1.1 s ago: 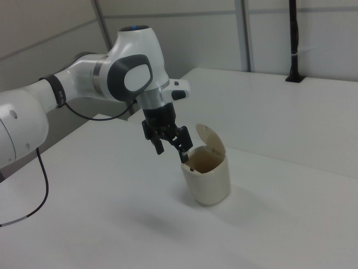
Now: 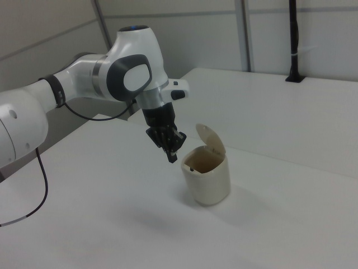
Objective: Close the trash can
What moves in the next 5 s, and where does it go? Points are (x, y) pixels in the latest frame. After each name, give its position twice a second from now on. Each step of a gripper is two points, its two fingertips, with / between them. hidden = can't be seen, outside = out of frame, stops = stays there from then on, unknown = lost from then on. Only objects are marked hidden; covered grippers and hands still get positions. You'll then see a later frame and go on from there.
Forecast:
cream trash can lid: (211, 140) (211, 140) (211, 140) (211, 140) (207, 149) (204, 159) stops
gripper: (174, 161)/(174, 161) (186, 146)/(186, 146) (207, 116)/(207, 116) (214, 117)/(213, 117) (204, 140)/(203, 140) (195, 162)/(195, 162) (194, 166)/(194, 166) (191, 154)/(191, 154) (180, 159)/(173, 156) (186, 161)/(166, 155) (185, 159)/(162, 153)

